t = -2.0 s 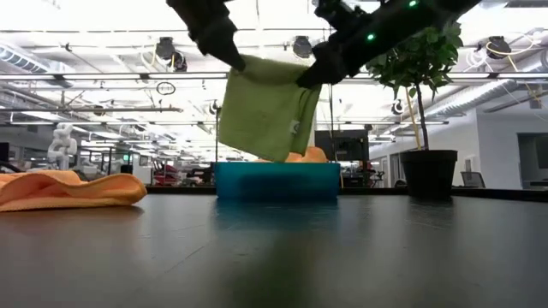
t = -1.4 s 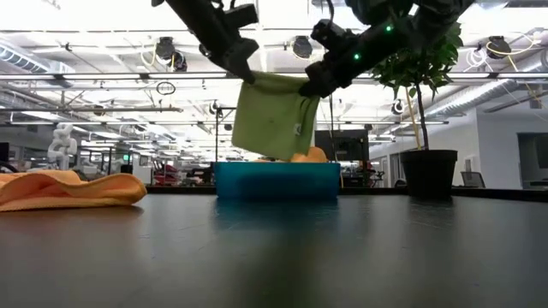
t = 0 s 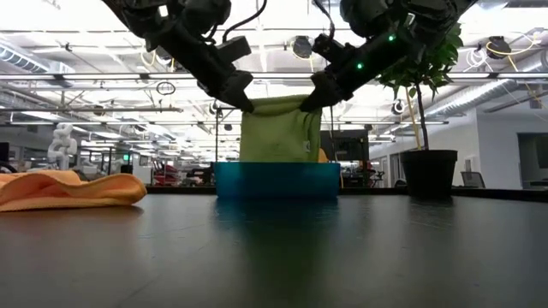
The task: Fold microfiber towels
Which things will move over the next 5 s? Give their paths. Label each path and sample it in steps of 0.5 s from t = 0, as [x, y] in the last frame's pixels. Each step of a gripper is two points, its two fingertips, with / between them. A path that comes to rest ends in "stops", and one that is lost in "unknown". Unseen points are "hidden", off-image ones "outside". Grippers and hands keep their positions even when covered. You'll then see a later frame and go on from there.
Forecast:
green microfiber towel: [280, 133] [283, 143] [286, 154] [291, 158] stops
left gripper: [251, 113]/[254, 109] [247, 130]/[250, 126] [242, 152]/[244, 147] [234, 145]/[238, 140] [221, 87]/[227, 81] [192, 49]/[190, 38] [171, 75]/[167, 64] [149, 112]/[150, 105] [86, 147]/[100, 144] [45, 174]/[66, 171] [35, 194]/[61, 184]
right gripper: [300, 107]/[303, 111] [300, 124]/[308, 134] [302, 139]/[316, 156] [301, 127]/[315, 144] [296, 72]/[306, 80] [304, 47]/[303, 61] [329, 133]/[325, 144] [327, 141]/[327, 150] [319, 126]/[322, 135] [317, 125]/[320, 133] [315, 124]/[318, 131]

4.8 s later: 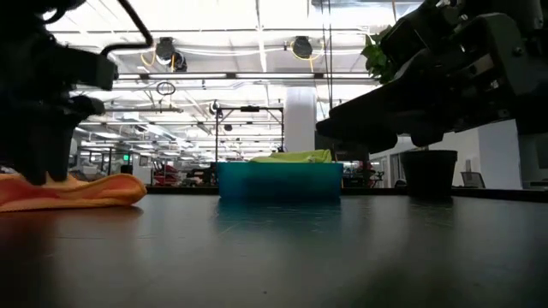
orange microfiber towel: [67, 192] [68, 192] [68, 192] [68, 191] [68, 191] [67, 192] [106, 165] [122, 152] [134, 151] [140, 150] [135, 145]
left gripper: [39, 186]/[60, 181] [30, 206]/[63, 189] [41, 197]/[70, 183] [58, 177]/[76, 173] [38, 186]/[69, 175] [43, 189]/[60, 183] [109, 105]/[118, 101] [144, 58]/[152, 54] [151, 62]/[158, 58] [146, 63]/[154, 58] [131, 52]/[139, 45]
right gripper: [316, 125]/[319, 132] [315, 124]/[317, 131] [314, 121]/[316, 128] [313, 117]/[316, 125] [313, 117]/[316, 125] [313, 117]/[316, 125] [267, 84]/[259, 98] [239, 62]/[238, 87] [242, 114]/[245, 127] [250, 142]/[251, 152] [248, 144]/[248, 156]

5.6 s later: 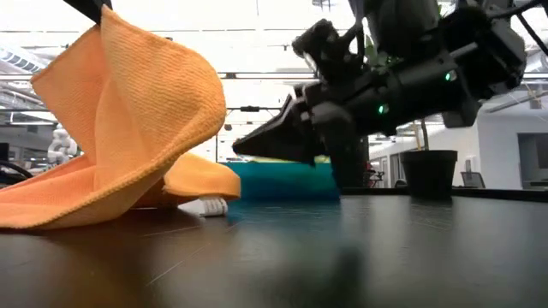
orange microfiber towel: [120, 134] [119, 135] [115, 135] [108, 135] [105, 126] [101, 129] [104, 123] [128, 123] [203, 157] [208, 156] [209, 158]
left gripper: [102, 27]/[112, 17] [98, 28]/[109, 19] [89, 24]/[100, 15] outside outside outside outside outside outside [136, 87]/[151, 80] [243, 5]/[245, 0]
right gripper: [233, 144]/[235, 151] [234, 148]/[237, 161] [241, 154]/[235, 174] [237, 137]/[233, 159] [235, 112]/[228, 131] [235, 111]/[232, 123] [250, 64]/[249, 70] [269, 0]/[271, 4] outside outside outside

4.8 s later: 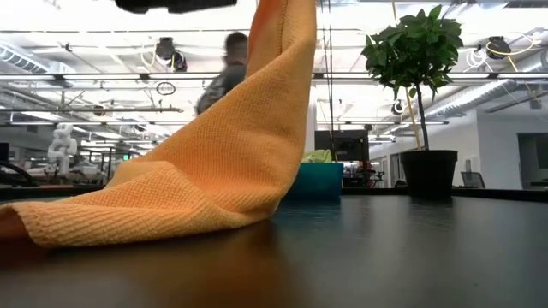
orange microfiber towel: [207, 156] [211, 163] [217, 164] [225, 165] [234, 167] [238, 170] [239, 171] stops
left gripper: [235, 4]/[237, 0] [255, 5]/[257, 1] [262, 12]/[264, 7] [267, 28]/[268, 22] [271, 50]/[272, 44] [272, 64]/[274, 59] [273, 72]/[274, 67] [273, 80]/[275, 75] [274, 81]/[276, 76] [276, 82]/[278, 76] [279, 85]/[281, 79]
right gripper: outside [277, 0]/[279, 4] [285, 12]/[285, 18] [297, 26]/[297, 34] [324, 60]/[325, 70] [327, 73]/[329, 82] [310, 62]/[312, 70] [294, 52]/[296, 59] [295, 47]/[296, 56] [299, 43]/[299, 56] [297, 39]/[298, 56]

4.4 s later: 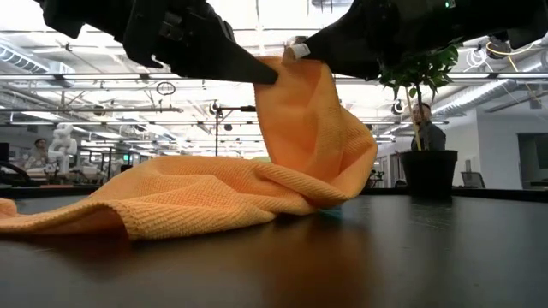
orange microfiber towel: [241, 172] [242, 173] [243, 174] [236, 177] [221, 179] [214, 158] [207, 137] [203, 129] [203, 131] [202, 132] [211, 125]
left gripper: [276, 81]/[277, 75] [279, 84]/[280, 78] [282, 87]/[283, 81] [279, 89]/[281, 83] [269, 90]/[272, 83] outside outside outside outside outside outside
right gripper: [300, 44]/[300, 56] [298, 40]/[298, 56] [296, 36]/[296, 56] [296, 56]/[297, 73] [296, 95]/[299, 102] [288, 70]/[292, 82] [280, 44]/[285, 61] [256, 51]/[266, 68] [222, 79]/[239, 92] [188, 107]/[211, 116] outside

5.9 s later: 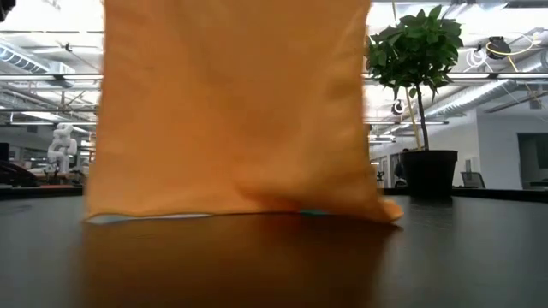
orange microfiber towel: [231, 108] [140, 105] [72, 105] [100, 115] [127, 125] [137, 127] [141, 128] [146, 128] [161, 124] [179, 118] [193, 113]
right gripper: outside outside outside outside [174, 34]/[194, 56] [175, 28]/[192, 45] [177, 19]/[189, 31] [179, 11]/[186, 17] outside outside outside

